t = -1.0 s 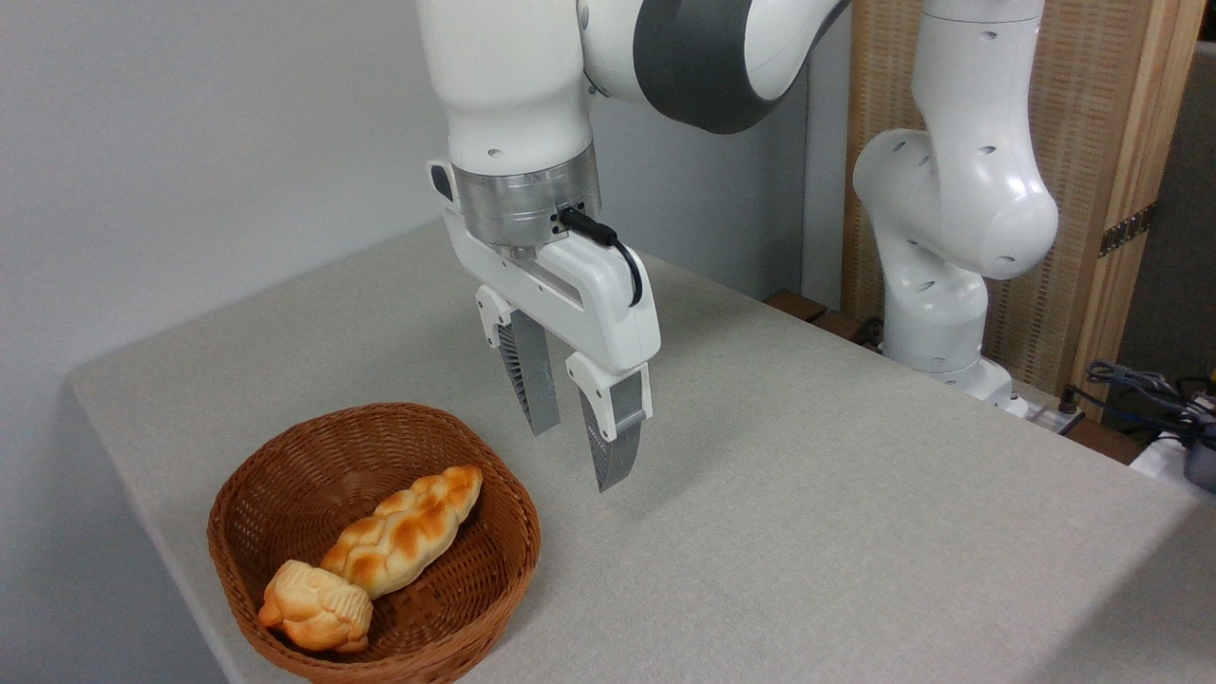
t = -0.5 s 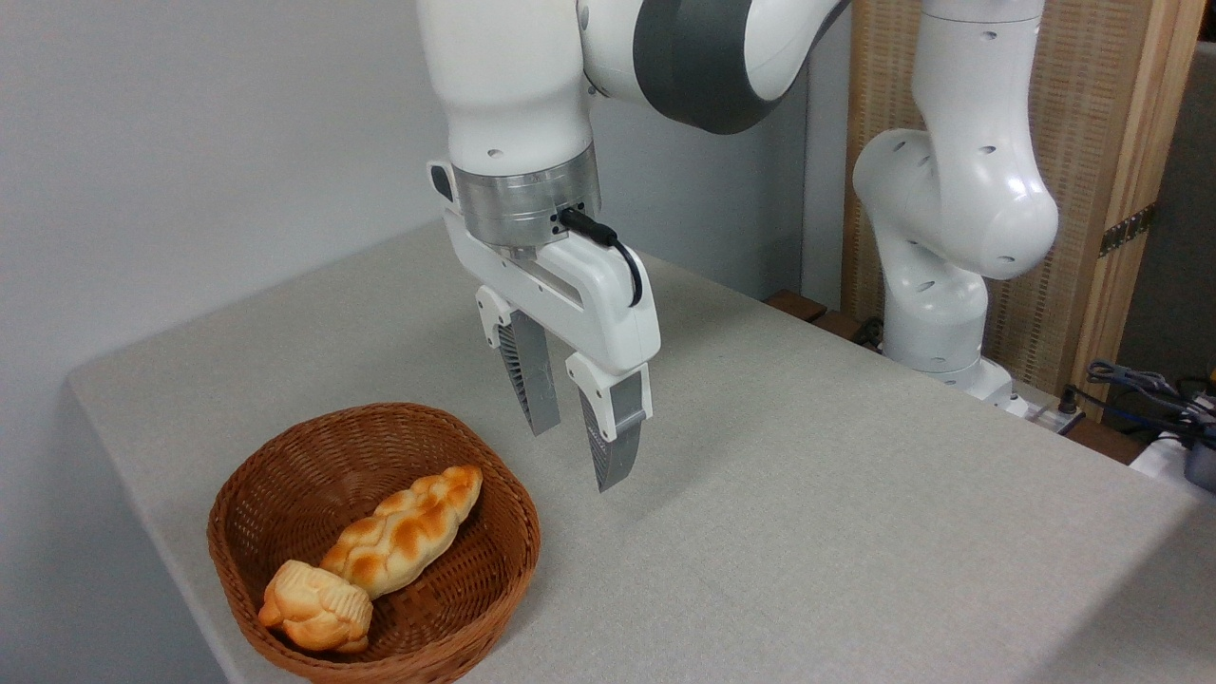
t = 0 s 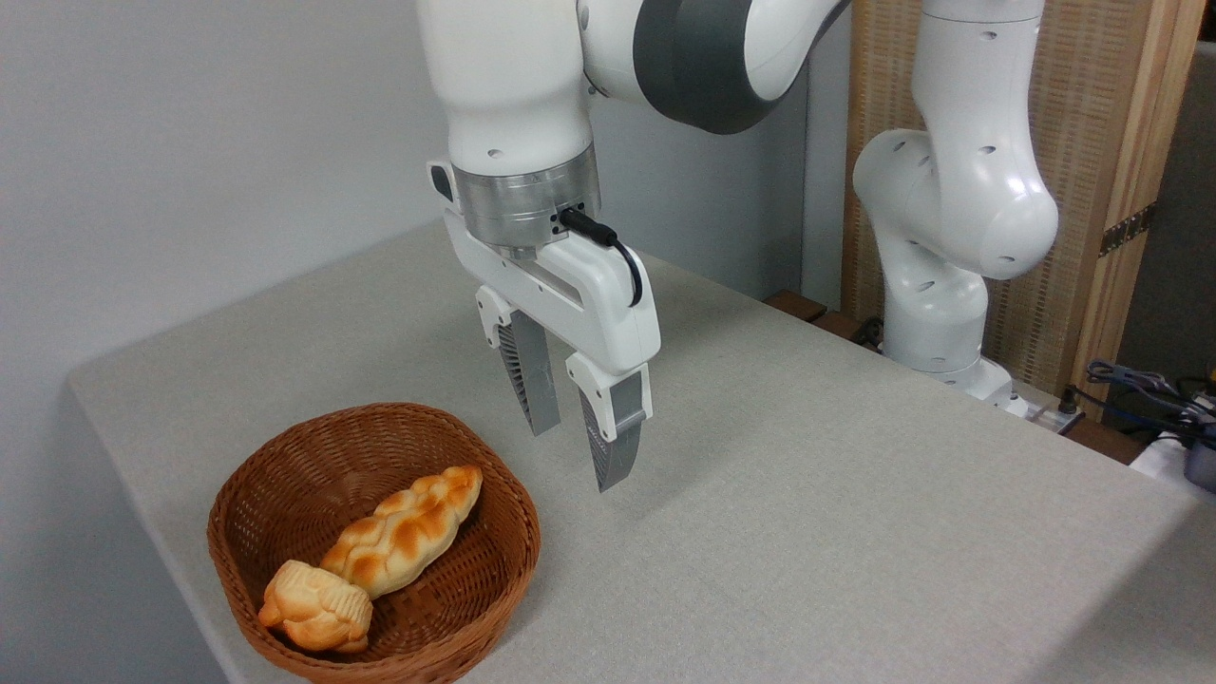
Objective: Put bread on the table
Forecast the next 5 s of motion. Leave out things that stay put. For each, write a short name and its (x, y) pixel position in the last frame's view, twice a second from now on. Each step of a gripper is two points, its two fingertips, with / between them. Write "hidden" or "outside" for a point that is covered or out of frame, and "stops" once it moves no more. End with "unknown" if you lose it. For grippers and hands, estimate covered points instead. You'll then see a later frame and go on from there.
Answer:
small round bread roll: (315, 608) (315, 608) (315, 608) (315, 608) (317, 608) (321, 605) (340, 572) (462, 459) (569, 414) (629, 429) (622, 453)
robot gripper: (545, 427)/(614, 483) (545, 427)/(614, 483) (490, 437)/(553, 494) (353, 496)/(382, 557) (317, 573)/(337, 639) (309, 587)/(321, 630) (329, 562)/(337, 589) (441, 447)/(467, 474) (547, 404)/(578, 429) (606, 423)/(637, 445) (608, 431)/(651, 464)

